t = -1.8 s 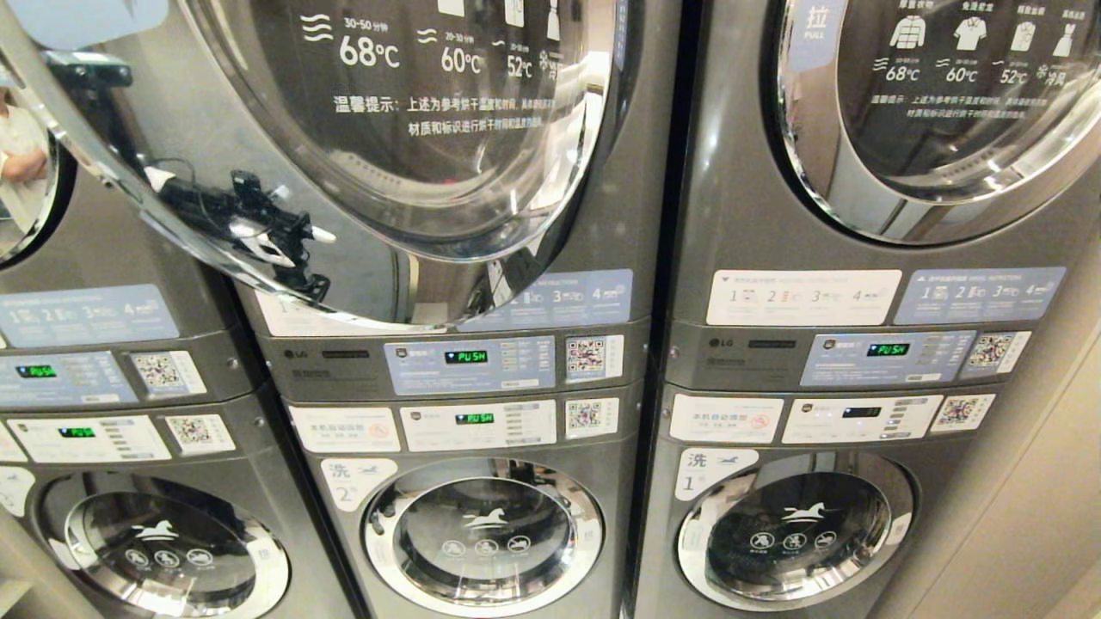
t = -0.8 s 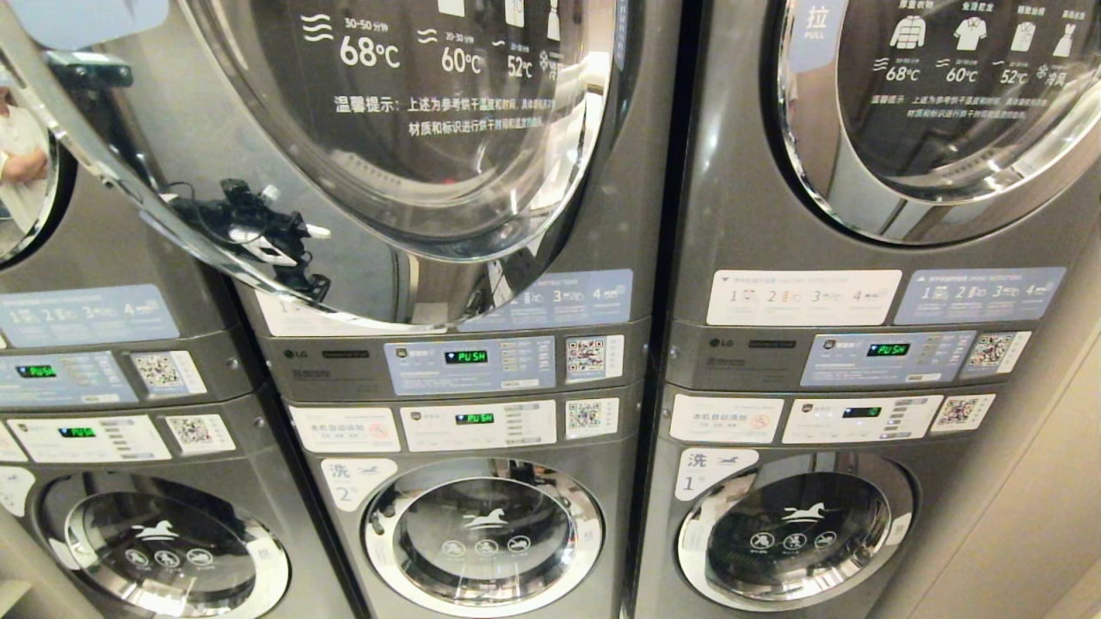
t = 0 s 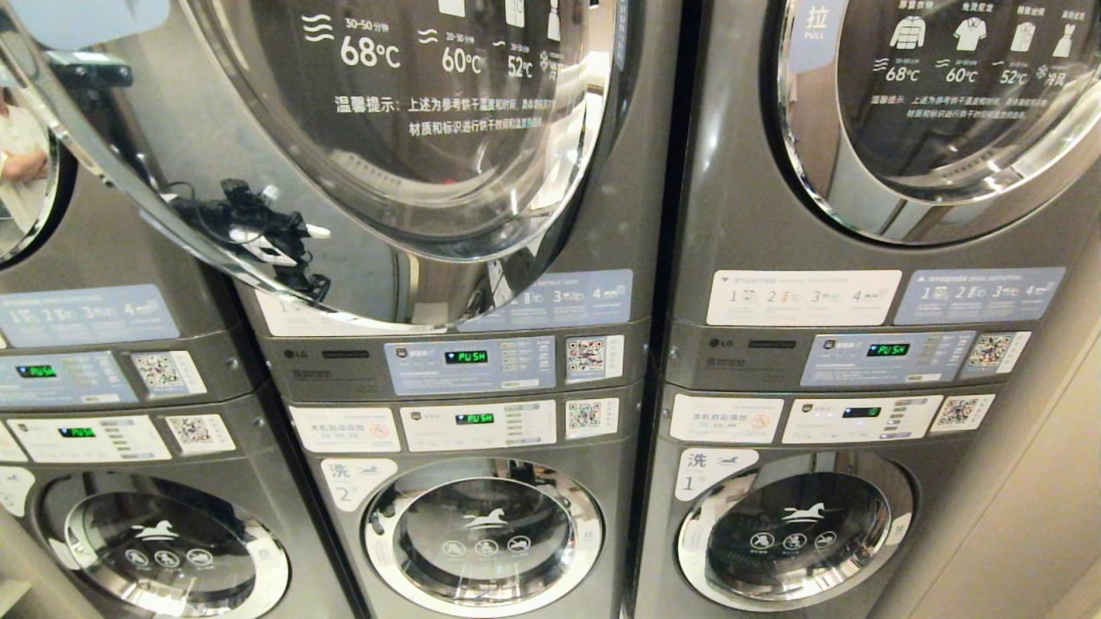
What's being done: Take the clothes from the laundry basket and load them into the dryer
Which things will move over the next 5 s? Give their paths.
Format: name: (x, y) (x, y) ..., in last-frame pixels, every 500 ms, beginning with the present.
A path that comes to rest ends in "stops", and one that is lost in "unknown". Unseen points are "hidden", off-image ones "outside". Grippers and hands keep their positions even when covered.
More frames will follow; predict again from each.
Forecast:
round dryer door with chrome rim: (341, 134) (339, 134) (334, 127) (348, 121) (363, 115) (377, 110) (387, 107) stops

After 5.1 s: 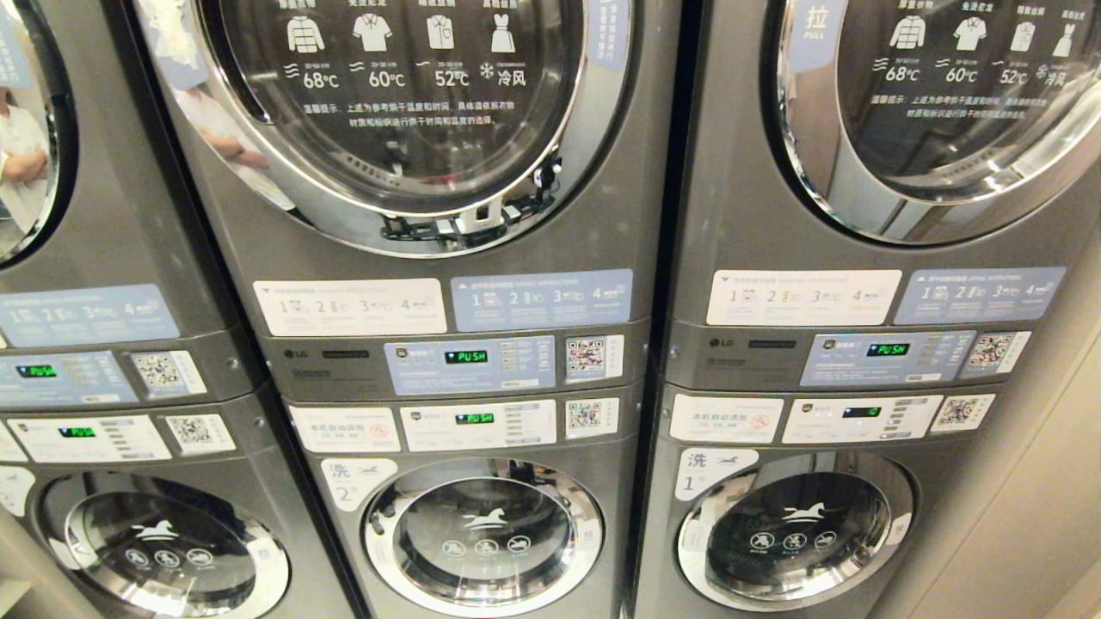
round dryer door with chrome rim: (392, 107) (392, 107) (392, 107) (382, 109) (369, 112) stops

